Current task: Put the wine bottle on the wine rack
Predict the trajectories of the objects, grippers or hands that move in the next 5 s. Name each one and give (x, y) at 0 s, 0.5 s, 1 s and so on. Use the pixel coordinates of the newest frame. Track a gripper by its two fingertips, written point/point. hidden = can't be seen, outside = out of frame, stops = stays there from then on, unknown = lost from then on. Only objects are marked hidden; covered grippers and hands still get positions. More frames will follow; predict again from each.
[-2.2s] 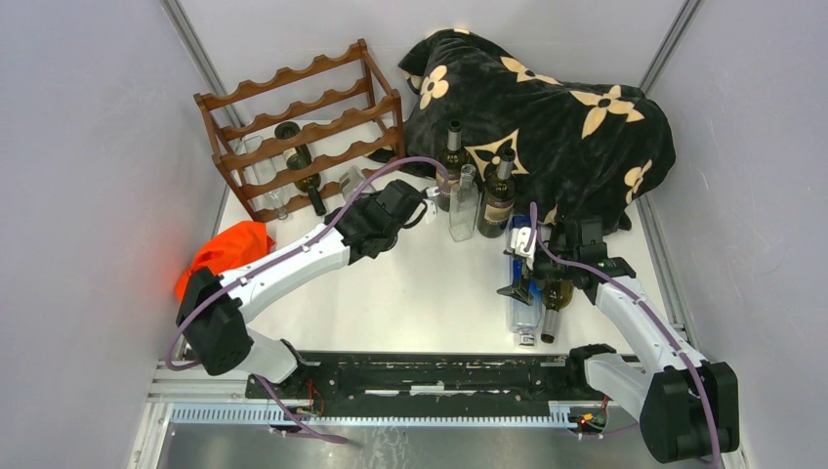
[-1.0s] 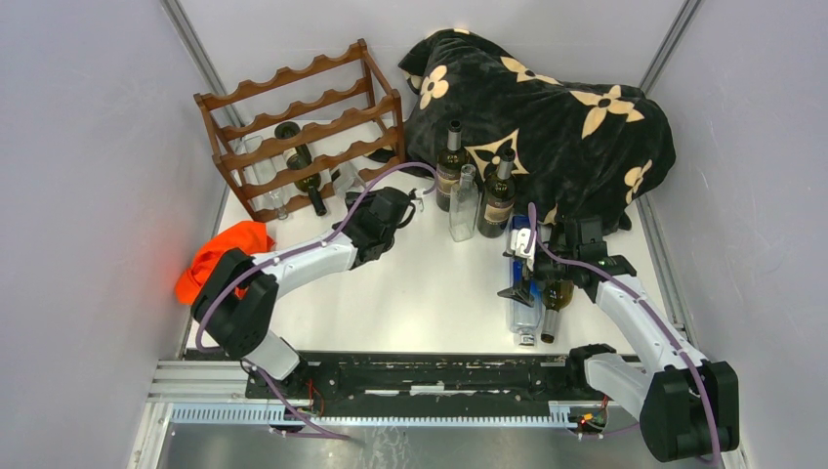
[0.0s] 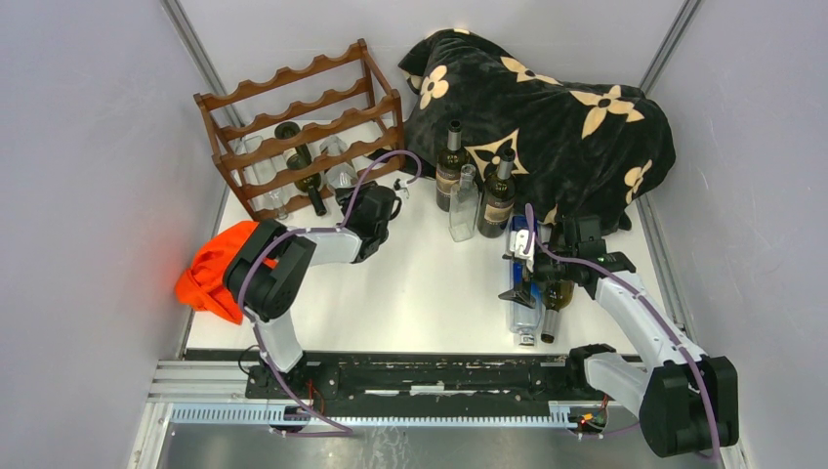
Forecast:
robot's left gripper: (338, 189)/(343, 200) (332, 190)/(345, 216) (334, 190)/(351, 216) (340, 193)/(364, 218) (336, 203)/(373, 215) (339, 237)/(374, 238) (335, 233)/(368, 229) (338, 213)/(365, 210) (337, 201)/(359, 203) (341, 200)/(354, 201) (344, 198)/(353, 200)

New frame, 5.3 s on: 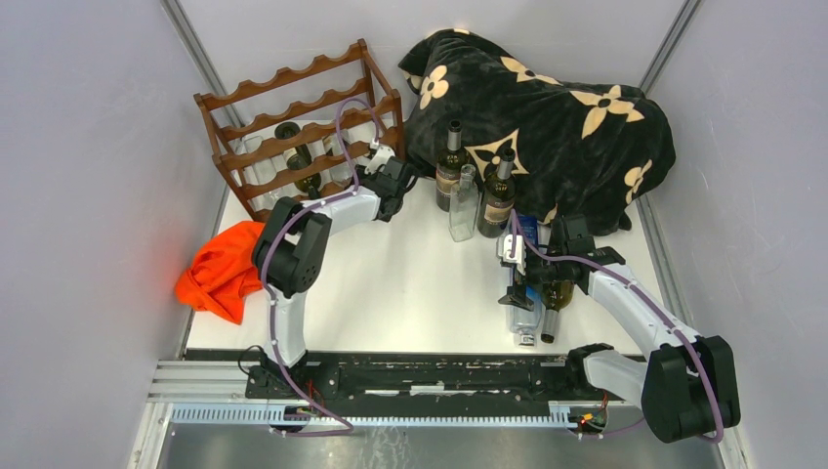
robot's left gripper: (344, 196)/(353, 197) (343, 190)/(352, 192) (342, 189)/(350, 191) (340, 189)/(348, 192) (339, 188)/(346, 191) (338, 188)/(344, 190) (337, 188)/(344, 191) (325, 190)/(337, 194) (328, 188)/(342, 192) (334, 180)/(348, 183) (339, 180)/(346, 182)

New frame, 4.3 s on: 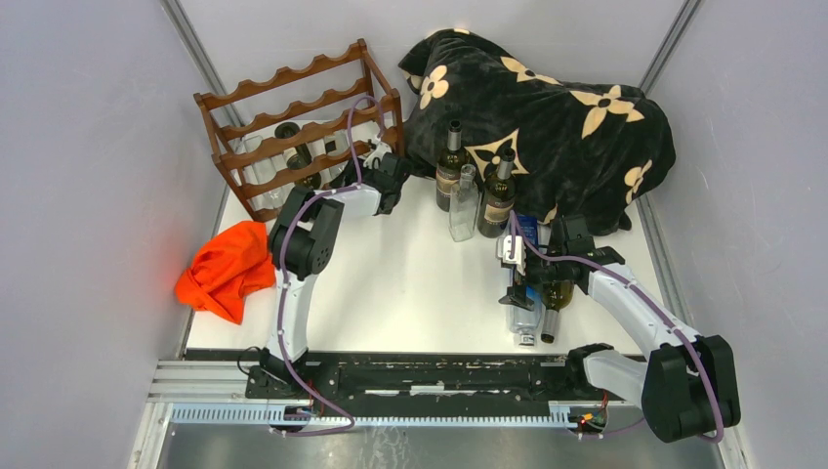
robot's left gripper: (332, 184)/(346, 188) (340, 180)/(346, 182) (339, 181)/(346, 182) (333, 171)/(340, 173) (335, 167)/(341, 170) (338, 169)/(345, 172) (336, 167)/(342, 170) (331, 167)/(345, 174) (330, 170)/(350, 178) (337, 176)/(360, 186) (357, 177)/(381, 189)

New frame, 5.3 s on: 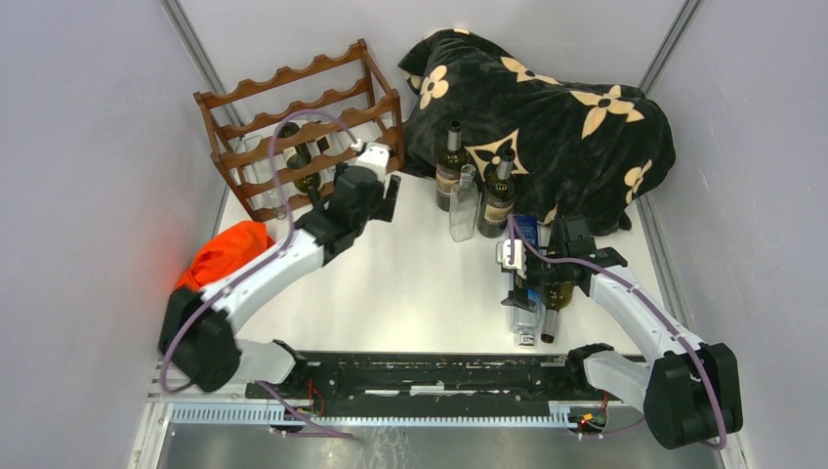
clear uncapped glass bottle: (463, 205) (463, 205) (463, 205) (463, 205) (463, 205) (463, 205) (451, 216) (437, 243) (439, 276) (455, 279) (461, 285)
robot's left gripper: (355, 190)/(388, 198) (370, 224)/(398, 232) (392, 227)/(415, 234) (433, 204)/(461, 221) (451, 174)/(473, 185) (468, 171)/(480, 178) (456, 176)/(464, 181) (419, 218)/(428, 223) (420, 234)/(427, 237) (437, 235)/(444, 238) (430, 216)/(454, 224)
robot's right gripper: (502, 302)/(502, 263) (504, 296)/(506, 257) (505, 298)/(509, 260) (506, 298)/(511, 259) (507, 297)/(512, 259) (507, 298)/(511, 260) (507, 301)/(511, 262) (498, 309)/(498, 269) (469, 306)/(465, 265) (459, 312)/(457, 277) (459, 310)/(457, 287)

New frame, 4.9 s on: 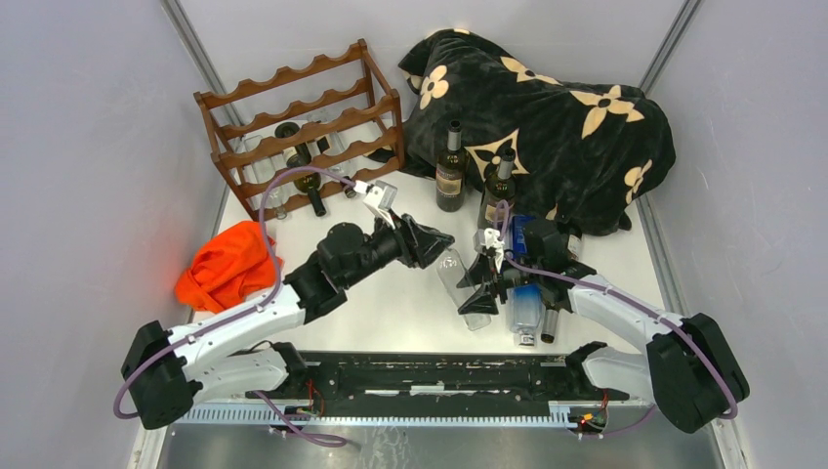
robot's left gripper: (436, 228)/(452, 236) (391, 129)/(417, 113) (429, 133)/(457, 114) (420, 176)/(456, 176) (412, 222)/(437, 233) (428, 262)/(444, 272) (447, 295)/(460, 307) (448, 298)/(458, 307) (447, 304)/(460, 315) stops
robot's right gripper: (458, 308)/(456, 286) (473, 309)/(467, 284) (483, 310)/(478, 285) (488, 307)/(482, 281) (493, 299)/(487, 272) (491, 303)/(481, 277) (487, 293)/(477, 267) (487, 295)/(477, 269) stops

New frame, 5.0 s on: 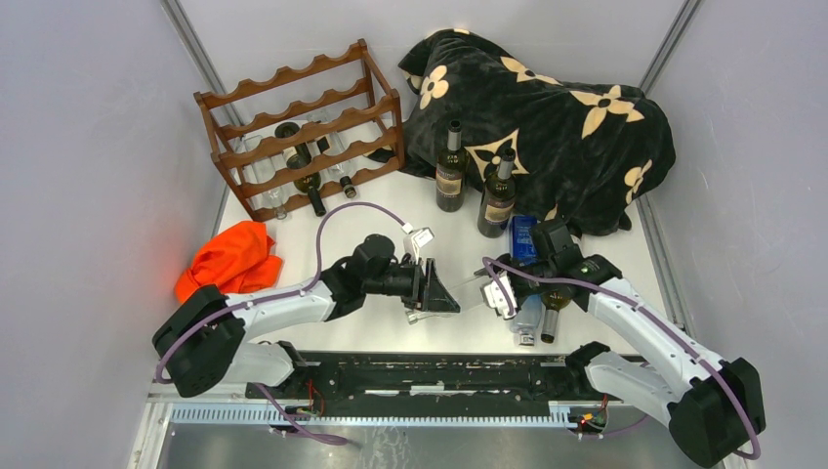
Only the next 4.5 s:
clear uncapped glass bottle: (454, 297) (435, 289) (408, 264) (385, 213) (389, 185) (390, 178) (387, 170) (384, 162) (382, 156) (380, 154)
robot's left gripper: (449, 306)/(459, 309) (430, 307)/(442, 310) (382, 282)/(402, 283) (367, 228)/(391, 226) (381, 208)/(403, 207) (376, 205)/(396, 203) (375, 197)/(394, 194) (374, 188)/(392, 185) (371, 180)/(390, 176) (369, 181)/(397, 176)
robot's right gripper: (483, 300)/(474, 274) (479, 304)/(466, 261) (483, 296)/(475, 252) (485, 285)/(483, 243) stops

